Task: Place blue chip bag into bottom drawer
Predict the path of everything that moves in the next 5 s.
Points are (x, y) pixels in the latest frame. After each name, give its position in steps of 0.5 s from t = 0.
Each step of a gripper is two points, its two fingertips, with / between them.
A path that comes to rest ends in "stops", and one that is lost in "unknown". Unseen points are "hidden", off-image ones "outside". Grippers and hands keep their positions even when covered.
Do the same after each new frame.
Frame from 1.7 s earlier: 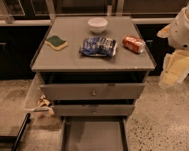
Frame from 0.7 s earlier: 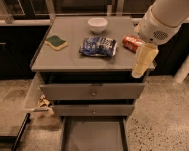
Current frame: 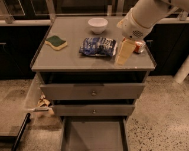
robot gripper: (118, 65)/(117, 26) (114, 63)/(115, 25) (110, 60)/(113, 25) (106, 57)/(110, 26) (102, 57)/(107, 28) (98, 58)/(104, 30) (96, 56)/(100, 34) (96, 52)/(99, 38) (97, 50)/(99, 38) (97, 49)/(100, 38) (100, 49)/(103, 38)

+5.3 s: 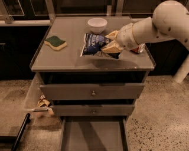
blue chip bag: (101, 46) (108, 55) (115, 71) (118, 83) (117, 84) (114, 99) (113, 111) (112, 115) (109, 124) (108, 127) (108, 127)
robot gripper: (102, 50)/(105, 37) (109, 59)/(111, 45) (115, 75)/(117, 60) (118, 87)/(120, 73) (117, 87)/(119, 74) (116, 103)/(117, 91) (114, 115)/(115, 104) (113, 118)/(114, 107) (109, 127)/(111, 117) (109, 131)/(110, 121) (108, 131)/(110, 122)

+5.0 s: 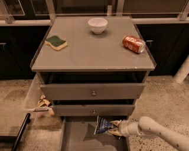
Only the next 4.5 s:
blue chip bag: (108, 127) (106, 128) (104, 130) (103, 130) (101, 131) (100, 131) (100, 131) (100, 133) stops
robot gripper: (108, 131)/(110, 122) (106, 132)/(108, 124) (103, 134)/(107, 126) (101, 134)/(106, 126) (100, 134)/(104, 127) (99, 135)/(102, 127) (99, 135)/(102, 127) (99, 139)/(103, 127) (101, 143)/(105, 123) (102, 146)/(107, 120)

